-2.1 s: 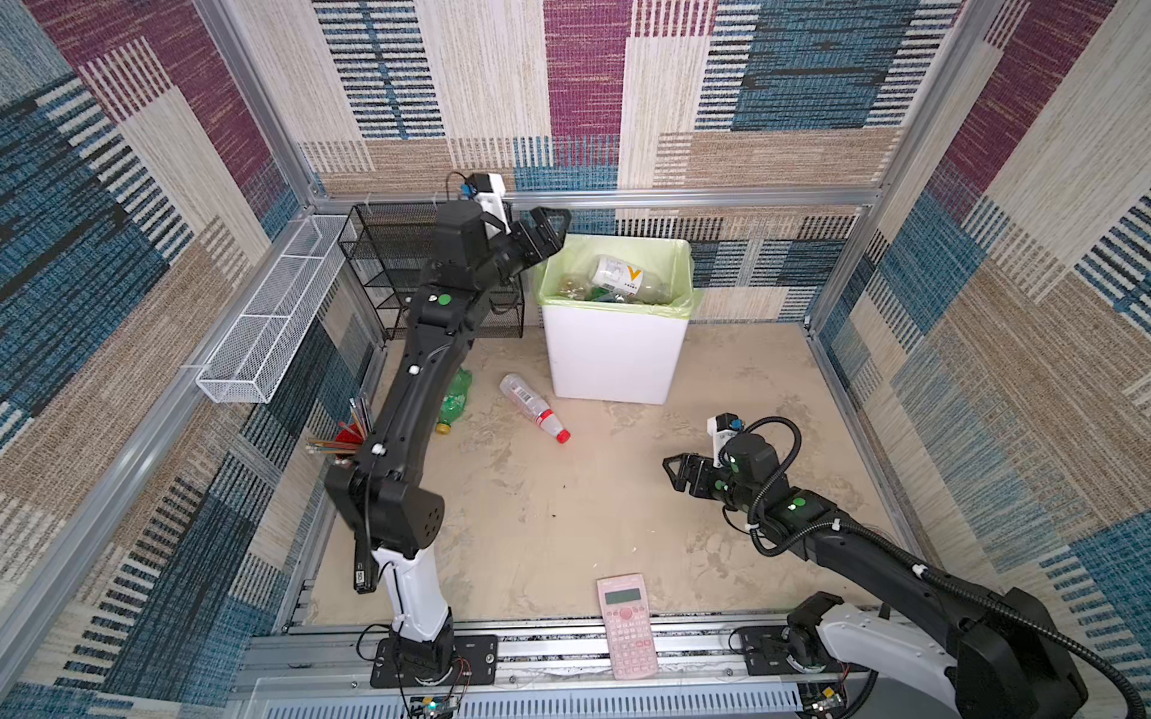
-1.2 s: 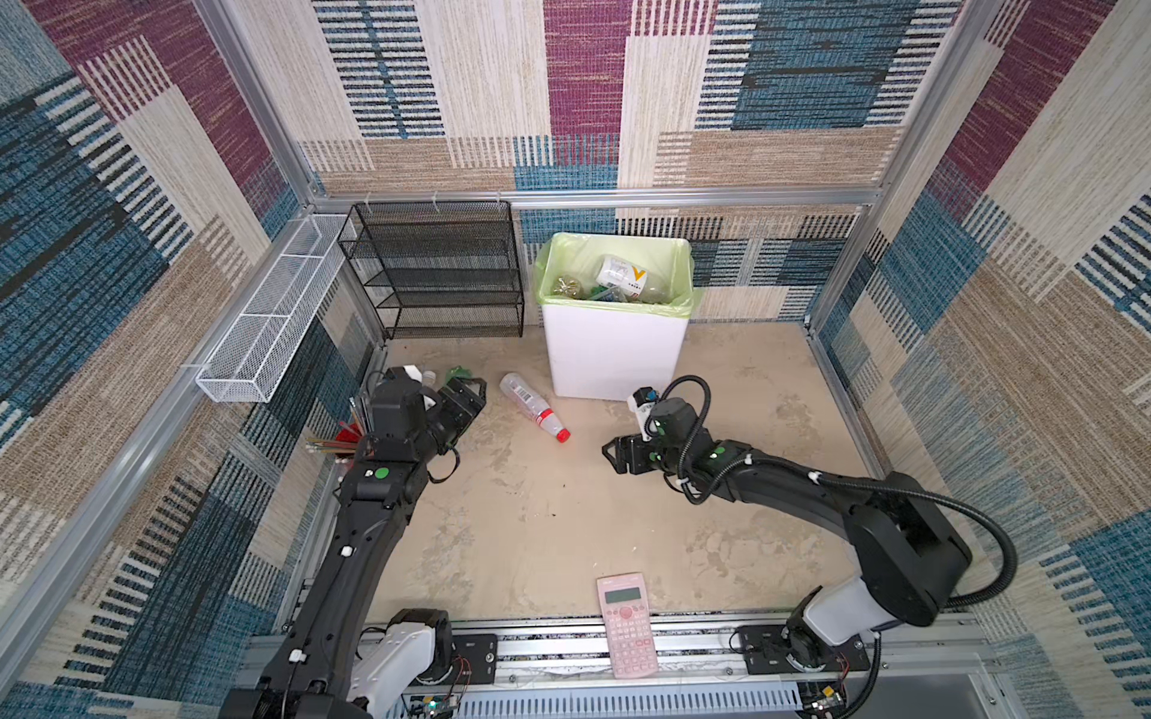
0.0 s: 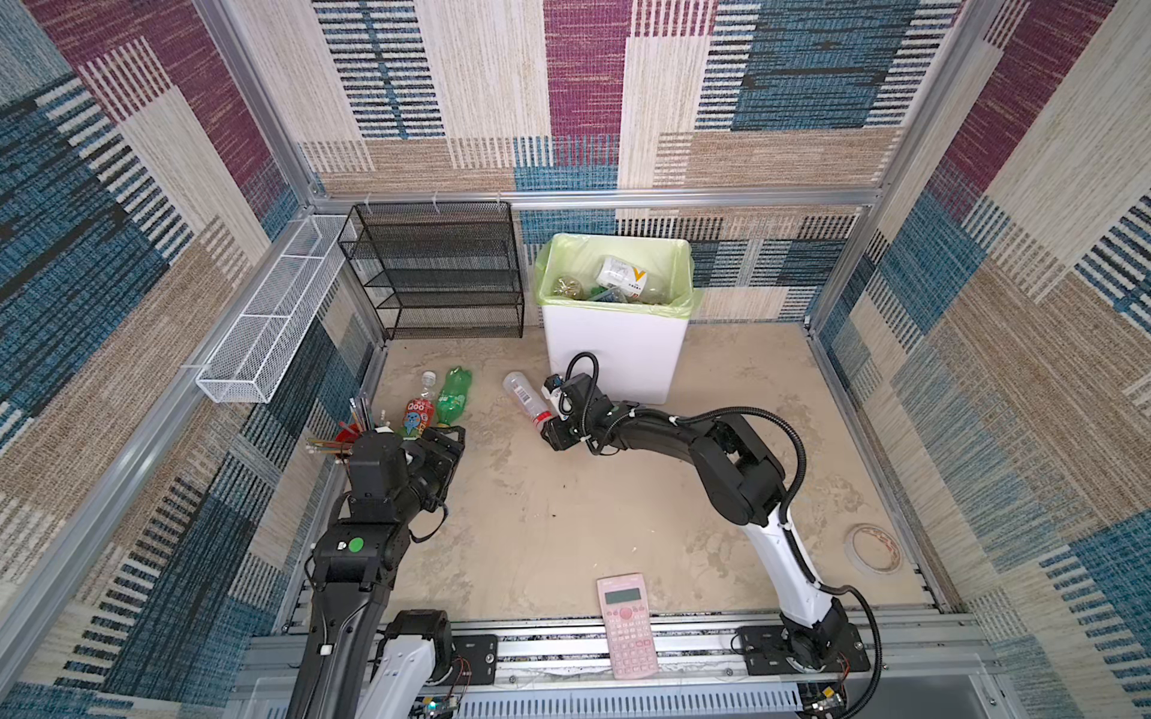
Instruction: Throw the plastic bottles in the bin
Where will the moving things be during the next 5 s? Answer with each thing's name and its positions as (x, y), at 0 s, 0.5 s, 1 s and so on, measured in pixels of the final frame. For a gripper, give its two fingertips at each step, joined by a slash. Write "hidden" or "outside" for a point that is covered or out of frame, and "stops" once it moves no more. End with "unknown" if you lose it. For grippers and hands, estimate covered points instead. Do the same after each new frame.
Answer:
clear bottle with red cap: (532, 403) (554, 418) (598, 443) (612, 445) (626, 443) (640, 440) (651, 349) (584, 291) stops
robot's left gripper: (449, 463)/(462, 429) (449, 462)/(461, 429) (453, 461)/(464, 428) (455, 459)/(466, 426) (455, 459)/(466, 426) (459, 454)/(470, 422) (467, 434)/(478, 402) (464, 442)/(474, 411) (457, 426)/(469, 395) (439, 376)/(472, 358) (437, 396)/(473, 391)
robot's right gripper: (543, 434)/(561, 425) (581, 460)/(588, 456) (603, 475)/(631, 460) (581, 445)/(609, 430) (601, 455)/(616, 447) (630, 443)/(644, 437) (654, 255)/(677, 253) (647, 142)/(697, 139) (655, 378)/(688, 378) (655, 440)/(686, 442) (657, 444)/(688, 445)

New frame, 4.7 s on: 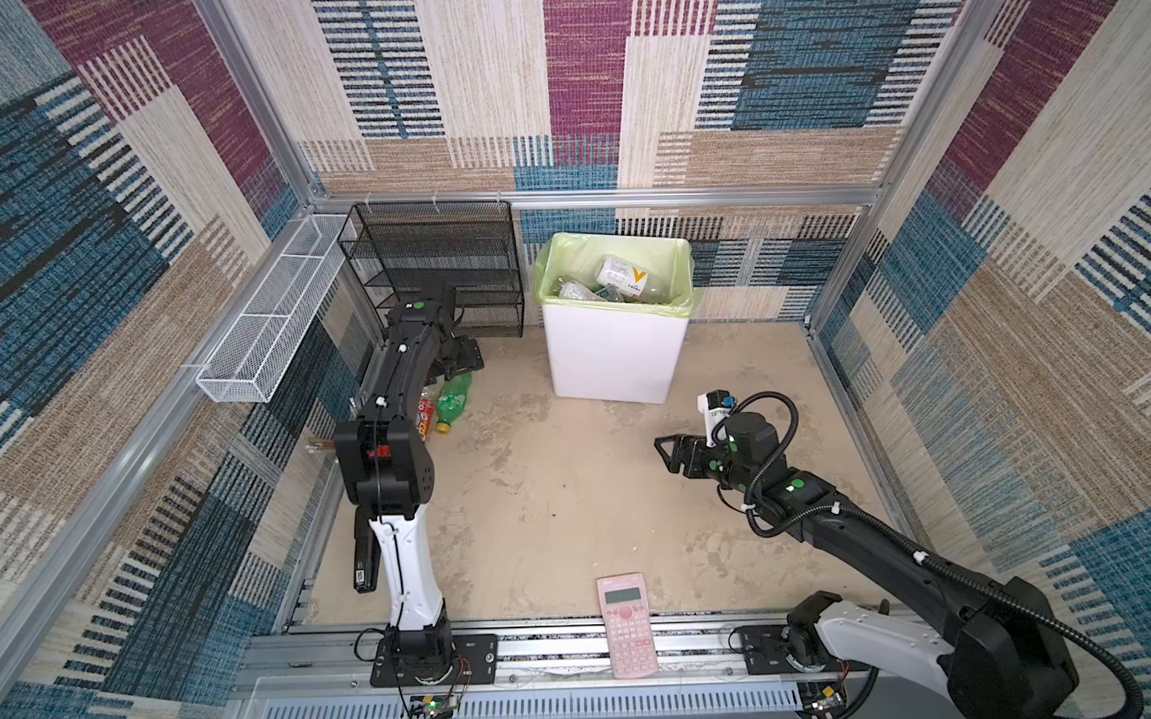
green plastic bottle: (453, 397) (453, 397) (457, 395) (470, 387) (506, 295) (579, 260) (624, 296) stops
robot's left gripper: (438, 380)/(475, 368) (437, 401)/(472, 398) (444, 405)/(469, 404) (462, 394)/(482, 392) (482, 347)/(505, 343) (546, 182)/(582, 173) (475, 238)/(509, 222) (446, 392)/(482, 378) (422, 396)/(463, 393) (414, 404)/(453, 405) (405, 409)/(444, 410)

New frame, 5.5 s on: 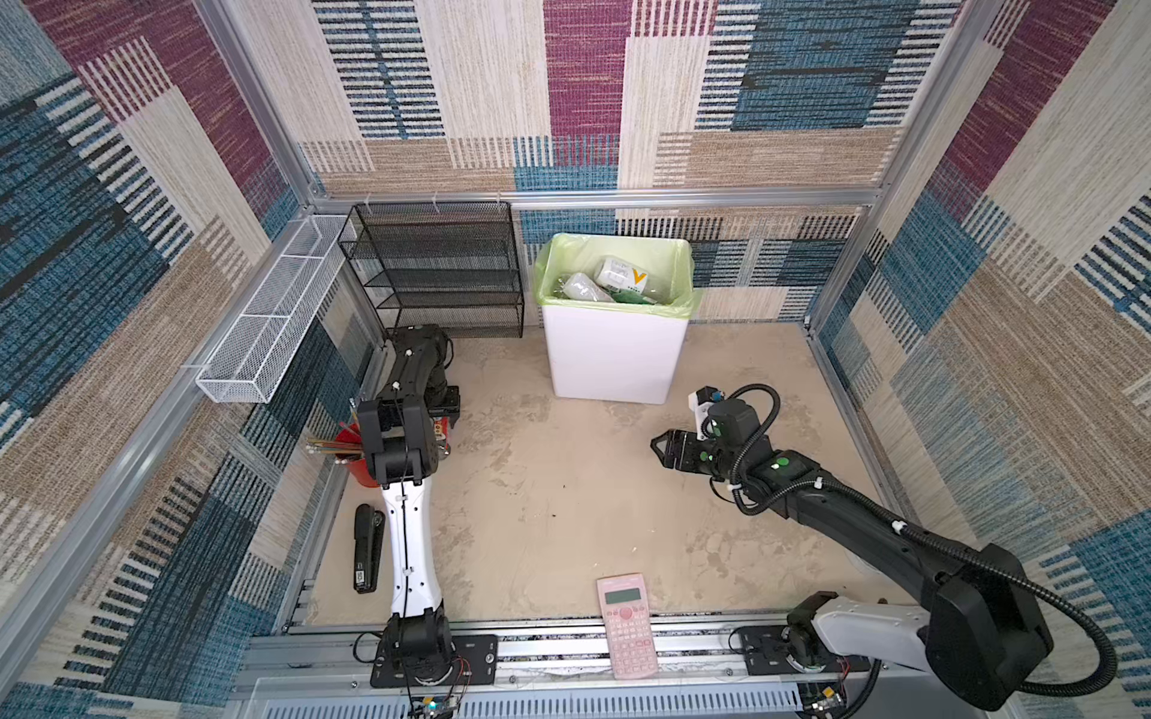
red-labelled bottle with white cap: (433, 419) (496, 337) (559, 254) (620, 210) (662, 293) stops
robot's left gripper: (429, 429)/(454, 427) (493, 446)/(512, 445) (543, 355)/(564, 355) (602, 189)/(641, 180) (465, 168)/(517, 161) (430, 398)/(473, 378) (428, 422)/(468, 402) (436, 416)/(470, 398) (434, 413)/(469, 395) (433, 413)/(469, 395) (418, 434)/(463, 417)
robot's right gripper: (652, 443)/(681, 448) (652, 441)/(680, 446) (656, 442)/(682, 447) (668, 442)/(694, 446) (673, 453)/(699, 459) (669, 437)/(696, 444) (693, 384)/(719, 389) (693, 296)/(710, 298) (649, 274)/(656, 274) (649, 273)/(665, 271) (760, 388)/(794, 394)

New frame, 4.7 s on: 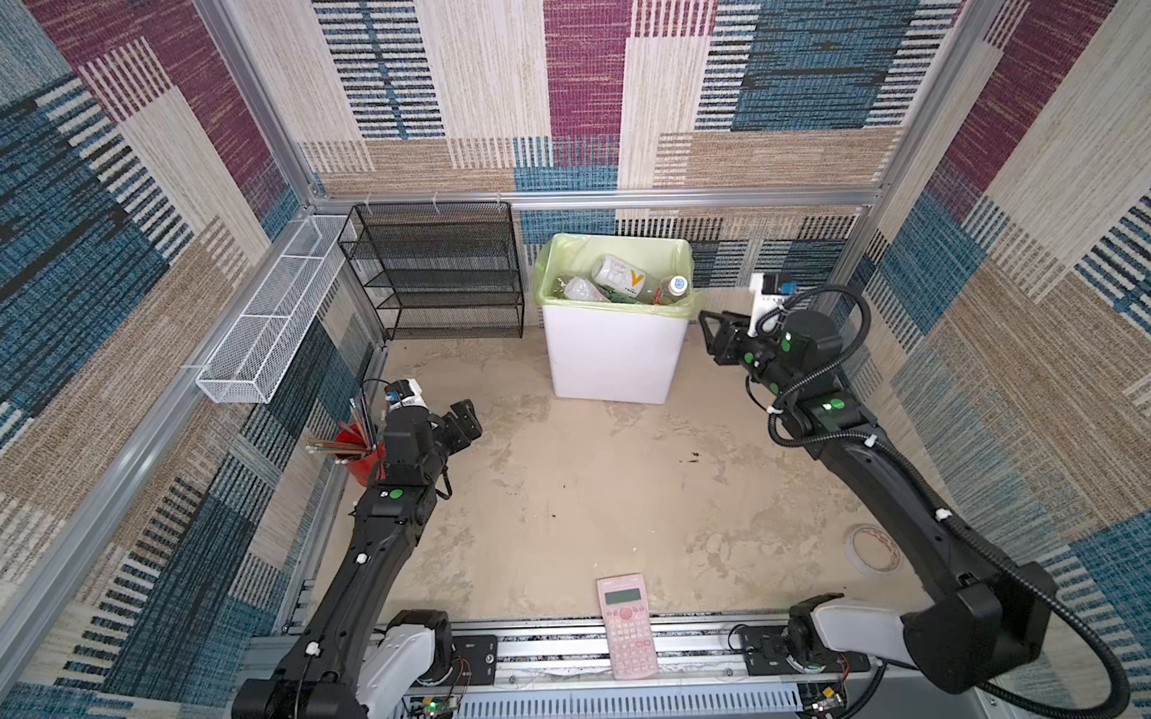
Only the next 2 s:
robot's left gripper: (431, 422)/(469, 403) (412, 439)/(459, 424) (420, 451)/(465, 442) (431, 431)/(475, 427) (431, 431)/(475, 427)
robot's right gripper: (701, 313)/(722, 314) (765, 412)/(805, 419) (755, 426)/(797, 431) (747, 414)/(793, 417) (742, 414)/(787, 414)

